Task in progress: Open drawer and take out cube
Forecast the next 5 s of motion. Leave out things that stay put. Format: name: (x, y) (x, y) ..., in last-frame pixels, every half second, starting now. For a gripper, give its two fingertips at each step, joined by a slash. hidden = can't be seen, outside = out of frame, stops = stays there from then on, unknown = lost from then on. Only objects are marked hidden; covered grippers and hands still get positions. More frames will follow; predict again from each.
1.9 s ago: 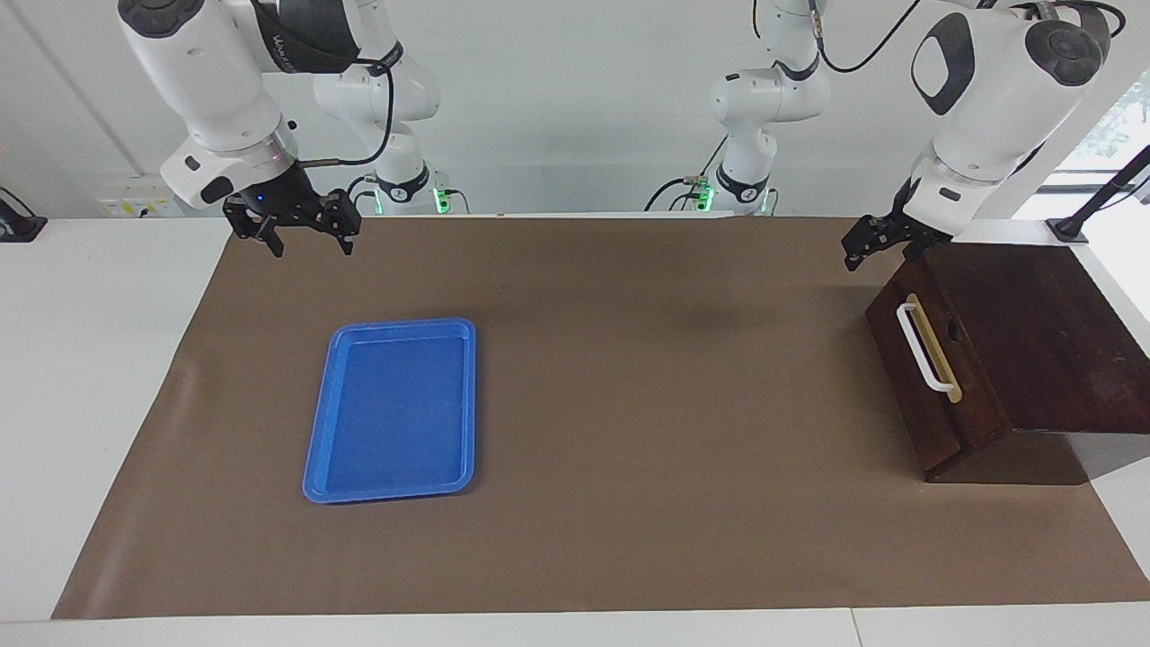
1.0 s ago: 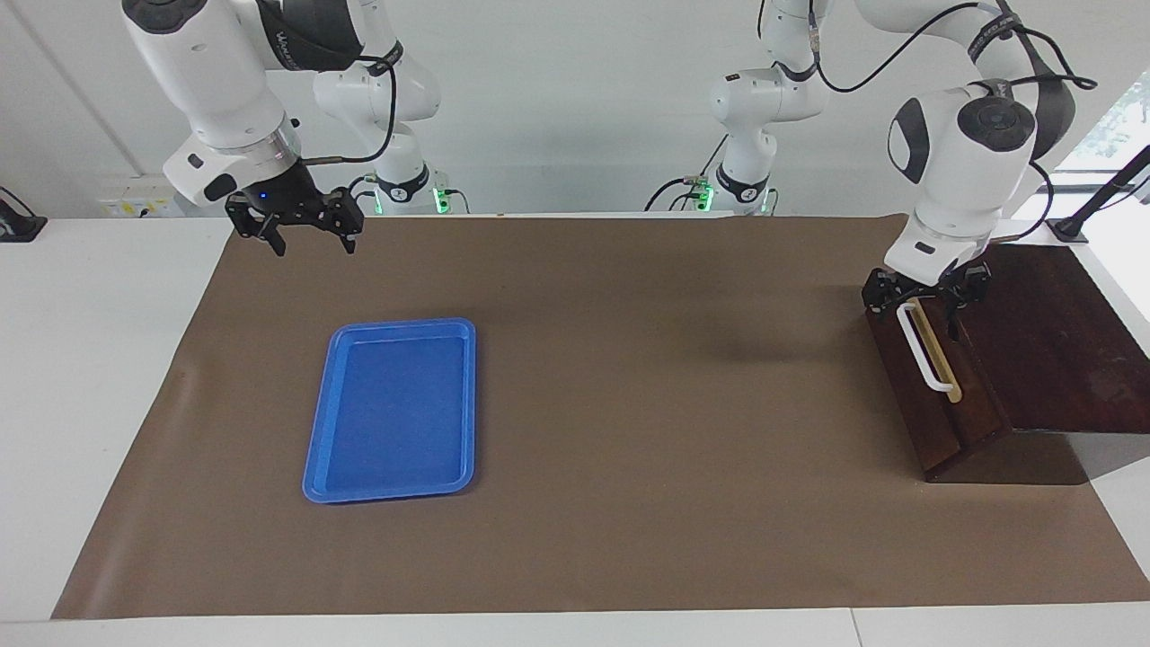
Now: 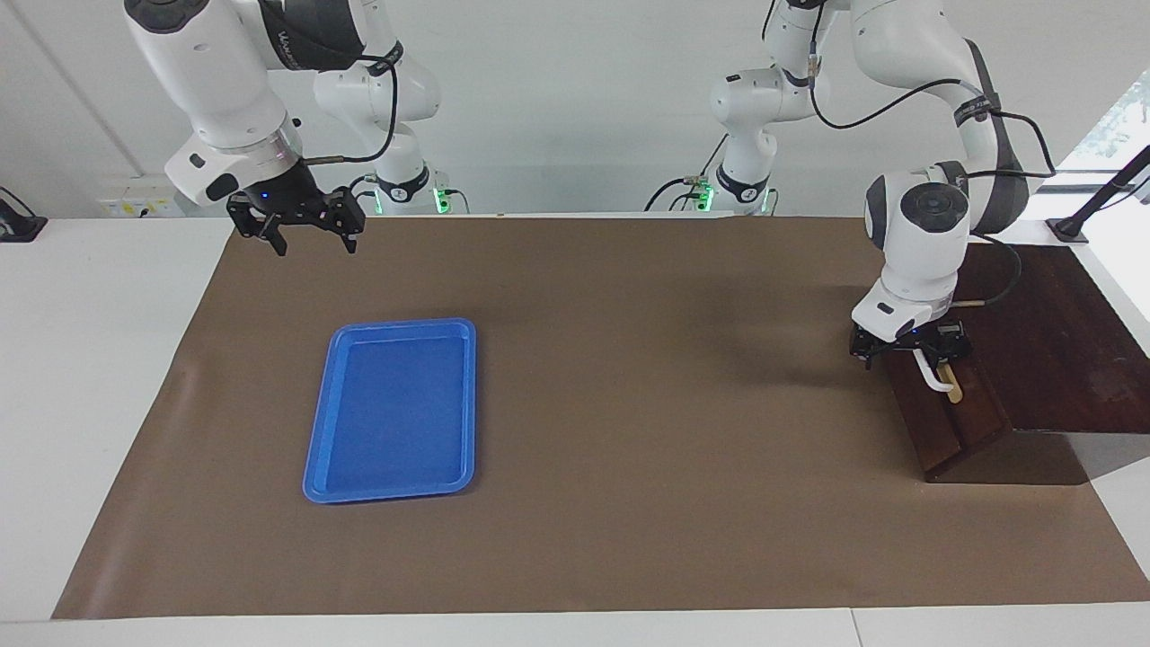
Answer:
wooden drawer with white handle: (997, 356) (936, 356) (904, 356) stops
yellow cube: hidden hidden (879, 336) (879, 336) (879, 336) (879, 336) (882, 331) (860, 315) (734, 308) (691, 311) (675, 317)
robot's left gripper: (872, 366)/(932, 367) (789, 372)/(844, 365) (753, 364)/(807, 355) (838, 329)/(887, 306) (909, 342)/(922, 303) (902, 353)/(894, 312) (897, 353)/(890, 328) (895, 329)/(881, 302) (755, 324)/(741, 298) (694, 326)/(683, 301) (697, 332)/(685, 307)
robot's right gripper: (285, 250)/(350, 248) (286, 250)/(350, 247) (286, 250)/(350, 247) (285, 250)/(350, 247) (285, 250)/(349, 247) (283, 251)/(348, 247) (282, 249)/(347, 245) (283, 249)/(347, 245) (284, 249)/(348, 245) (328, 261)/(384, 263) (441, 291)/(481, 310)

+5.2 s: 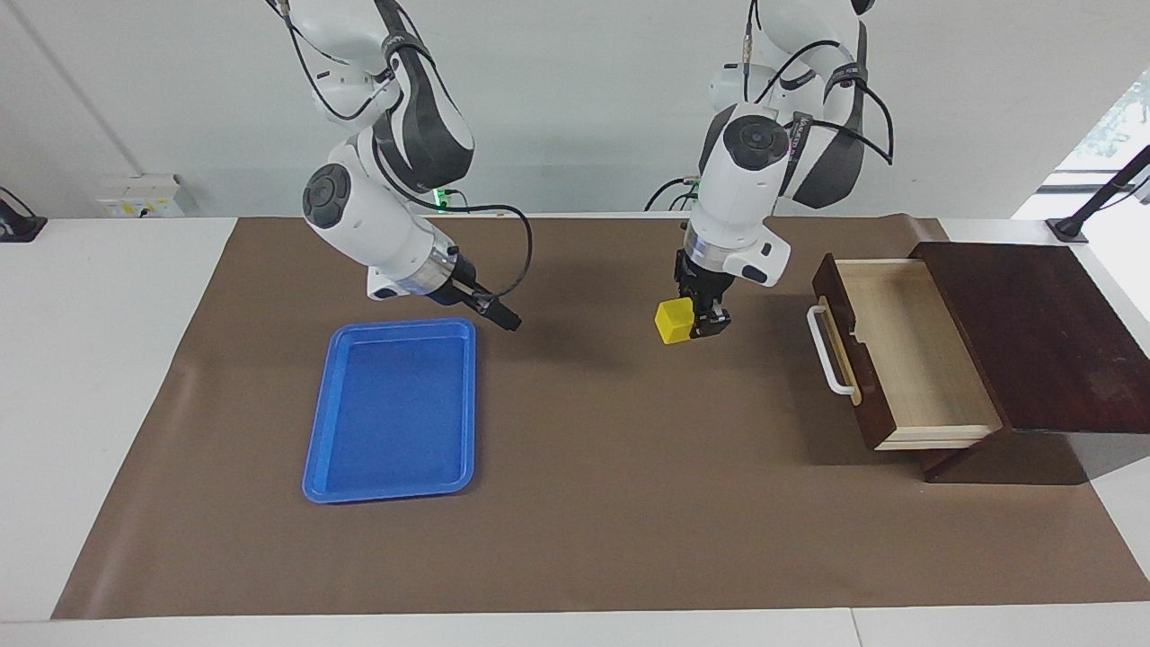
yellow cube: (676, 320) (672, 321) (664, 317) (655, 315) (657, 317) (658, 318) (658, 316) (658, 313) (661, 312) (646, 323) (583, 349)
robot's left gripper: (697, 336)/(685, 311) (696, 337)/(683, 311) (681, 332)/(671, 307) (676, 332)/(666, 307) (677, 335)/(667, 310) (678, 336)/(667, 311) (677, 334)/(667, 309) (678, 333)/(667, 308) (690, 338)/(674, 306) (792, 366)/(768, 322) (862, 381)/(843, 336)
robot's right gripper: (481, 299)/(515, 324) (556, 314)/(581, 350) (610, 320)/(632, 361) (628, 305)/(651, 344) (633, 303)/(654, 344) (639, 299)/(660, 340) (645, 303)/(663, 338) (654, 311)/(666, 335) (655, 310)/(667, 334) (654, 308)/(666, 332) (580, 349)/(588, 377)

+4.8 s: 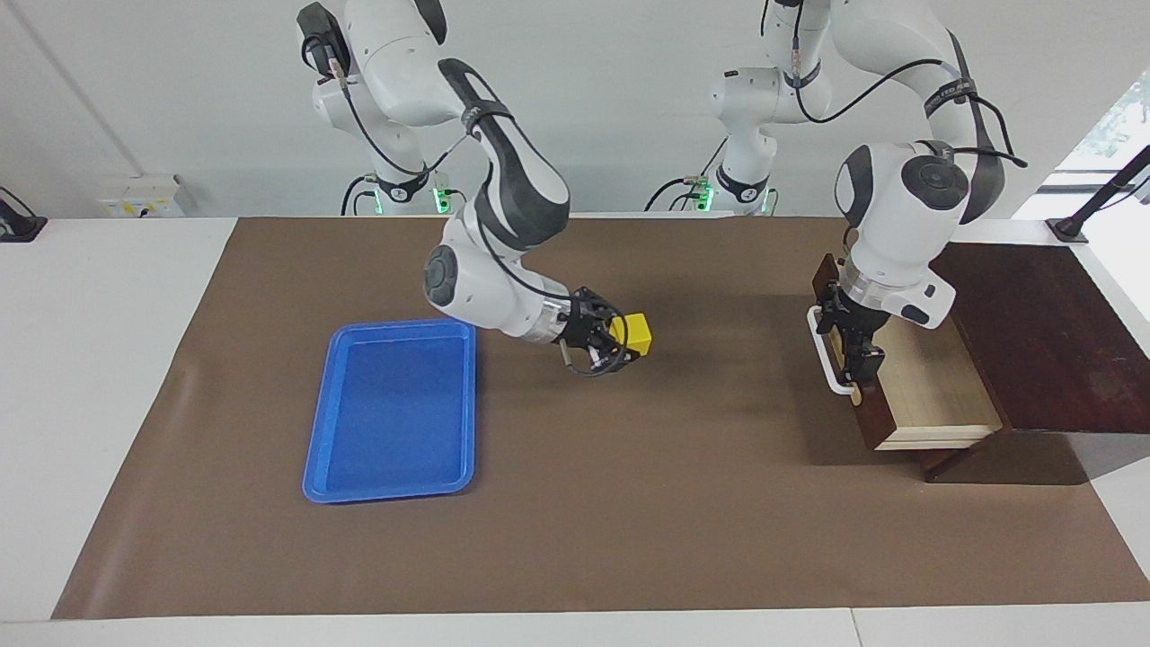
wooden drawer with white handle: (904, 356) (920, 356) (987, 356) (995, 356) stops
yellow cube: (631, 334) (510, 370) (432, 379) (402, 378) (394, 381) (402, 384) stops
robot's left gripper: (845, 380)/(824, 335) (879, 380)/(862, 334) (950, 374)/(929, 329) (954, 371)/(937, 327) (920, 340)/(936, 299) (874, 278)/(922, 257) (852, 248)/(903, 233) (846, 252)/(895, 239) (837, 250)/(888, 239) stops
robot's right gripper: (627, 329)/(637, 355) (505, 366)/(513, 393) (427, 376)/(434, 399) (394, 372)/(400, 392) (397, 379)/(399, 402) (410, 378)/(410, 402) (405, 369)/(406, 409) (392, 368)/(399, 406) (378, 344)/(397, 376) (333, 309)/(377, 323) (302, 297)/(362, 291)

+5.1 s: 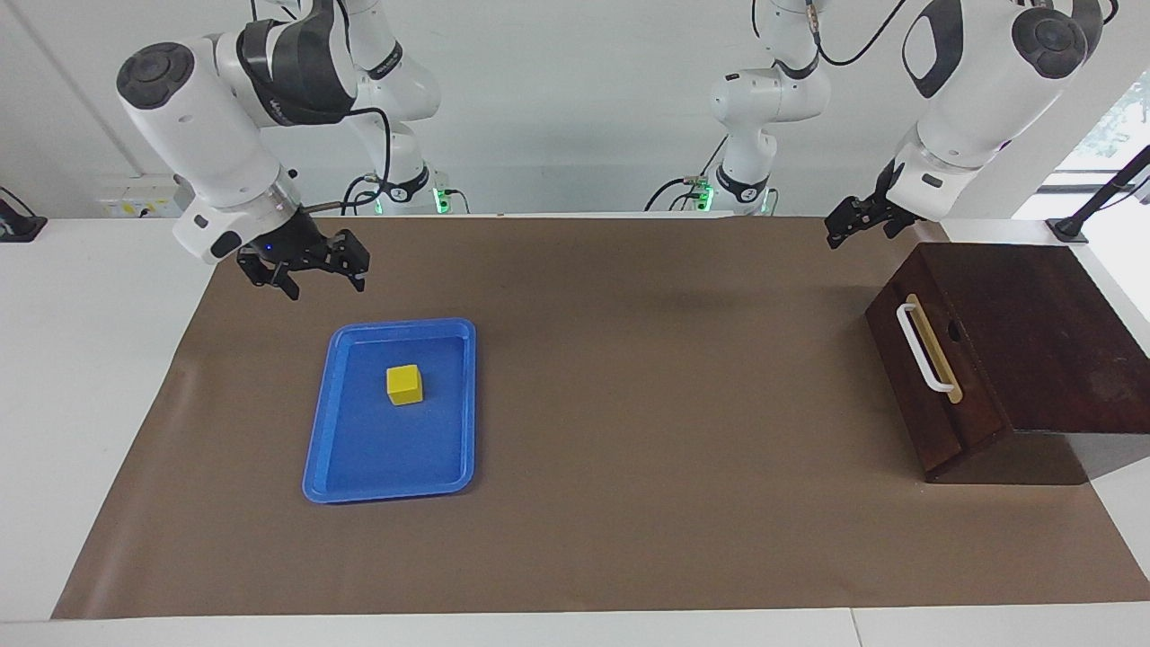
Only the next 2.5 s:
robot's right gripper: (297, 293)/(358, 285) (273, 251)/(339, 242) stops

